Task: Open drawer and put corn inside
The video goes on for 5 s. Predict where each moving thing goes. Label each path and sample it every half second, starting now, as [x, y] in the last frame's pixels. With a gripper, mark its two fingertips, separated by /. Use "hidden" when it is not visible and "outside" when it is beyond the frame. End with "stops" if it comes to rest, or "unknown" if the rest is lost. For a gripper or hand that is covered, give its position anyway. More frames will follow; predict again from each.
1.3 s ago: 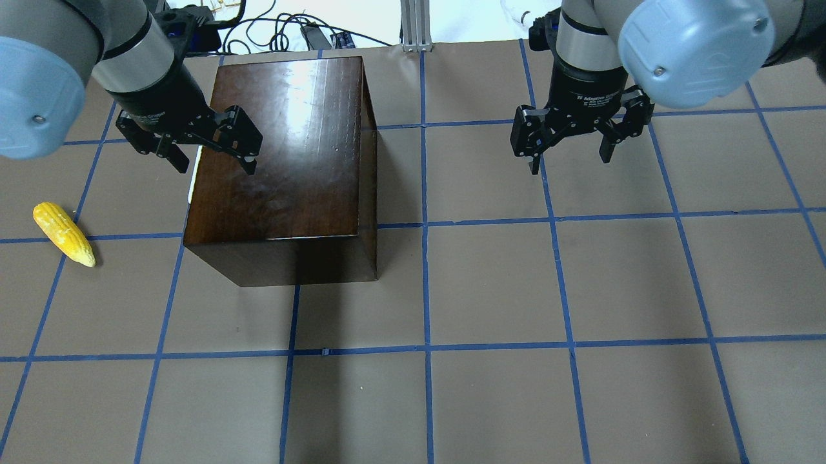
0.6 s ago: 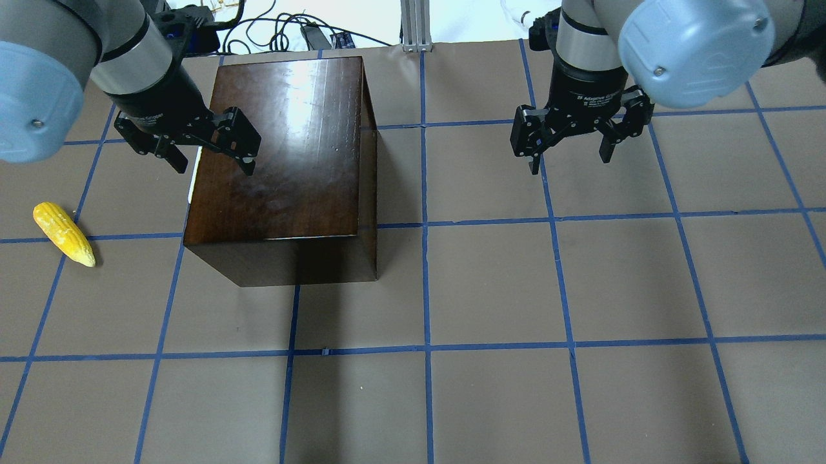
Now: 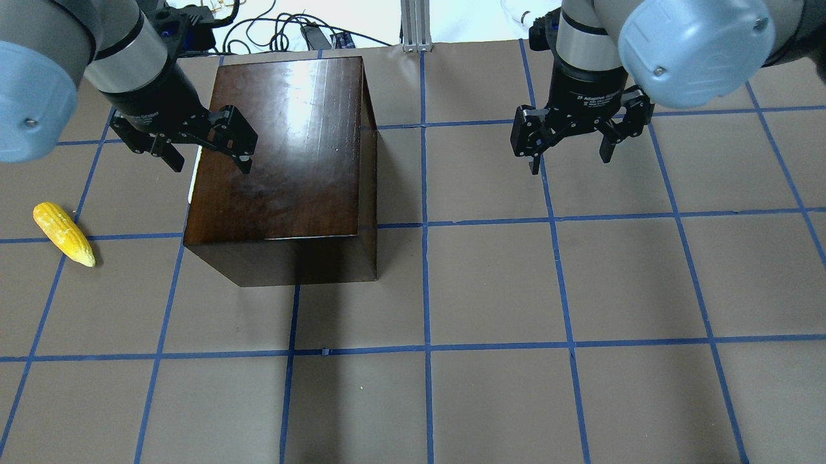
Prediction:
robot's left gripper: [185, 167]/[247, 167] [185, 166]/[247, 167] [177, 162]/[239, 162] [130, 151]/[191, 144] [99, 139]/[156, 133] [96, 147]/[143, 141] [132, 152]/[171, 145] [158, 157]/[191, 148] [174, 162]/[206, 151] [180, 170]/[211, 159] [182, 174]/[212, 162]

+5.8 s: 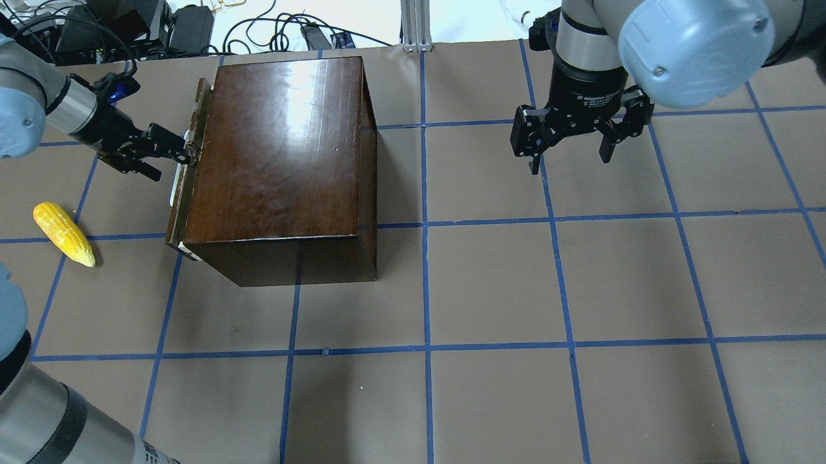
wooden drawer: [252, 169] [238, 170] [223, 171] [215, 172] [208, 173] stops
robot's left gripper: [161, 177]/[194, 167] [150, 179]/[182, 167] [134, 181]/[166, 168] [123, 182]/[155, 169] [118, 183]/[150, 169] [113, 185]/[145, 171] [100, 174]/[134, 159] [40, 170]/[80, 149] [10, 203]/[53, 179] [30, 230]/[70, 204] [40, 239]/[78, 214]

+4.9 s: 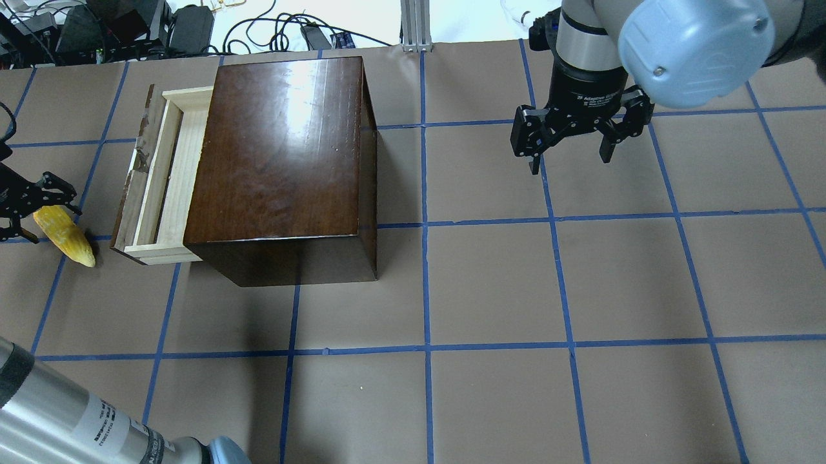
yellow corn cob: [65, 233] [62, 232] [53, 223] [43, 197] [68, 167] [93, 137] [126, 135] [163, 149] [178, 162] [183, 163] [186, 161]
robot's left gripper: [38, 239]/[78, 214] [51, 233]/[74, 218] [42, 220]/[60, 209] [25, 185]/[43, 176] [15, 146]/[31, 141] [79, 114]/[94, 113] [138, 111]/[153, 111] [172, 133]/[186, 133] [182, 144]/[195, 143] [166, 141]/[201, 140] [145, 121]/[192, 120]

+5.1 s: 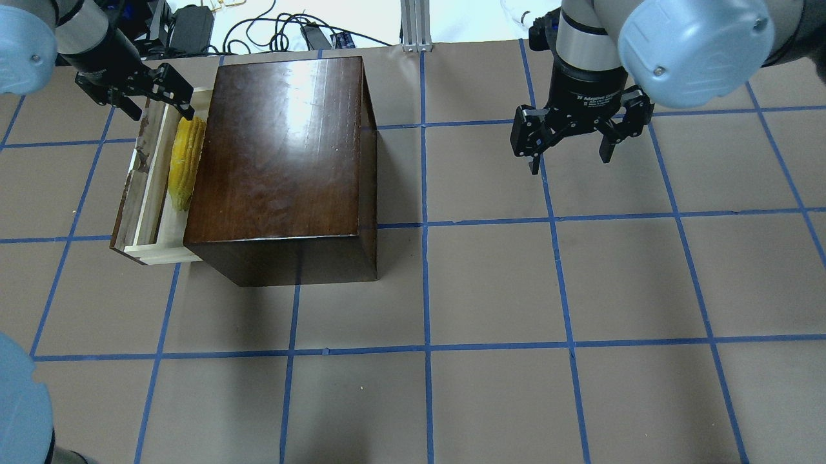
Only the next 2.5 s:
robot's left gripper: [142, 116]/[190, 115] [143, 94]/[198, 92] [174, 111]/[233, 105] [193, 145]/[255, 145] [198, 161]/[259, 160] [199, 166]/[261, 164]

